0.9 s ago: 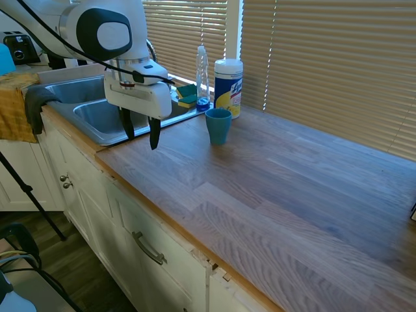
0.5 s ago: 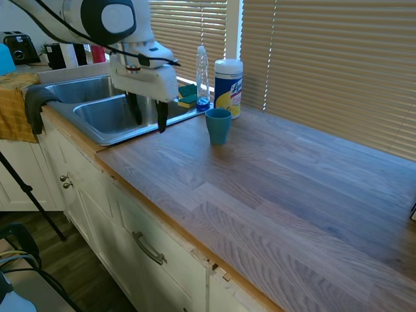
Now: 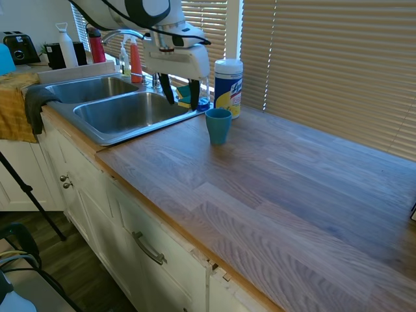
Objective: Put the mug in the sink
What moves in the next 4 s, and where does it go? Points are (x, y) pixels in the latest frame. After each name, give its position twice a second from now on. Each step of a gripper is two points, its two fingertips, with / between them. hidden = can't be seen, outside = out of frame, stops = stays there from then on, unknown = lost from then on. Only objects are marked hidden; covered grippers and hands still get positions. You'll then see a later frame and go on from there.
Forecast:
teal mug: (218, 126) (218, 126) (218, 126) (218, 126) (216, 127) (202, 111) (169, 95) (149, 111) hidden
gripper: (200, 106)/(180, 101) (217, 119)/(199, 113) (215, 133)/(198, 127) (213, 132)/(202, 128) (209, 132)/(205, 131) (203, 121)/(202, 121) (159, 97)/(159, 97) (144, 117)/(144, 117) (141, 144)/(141, 144)

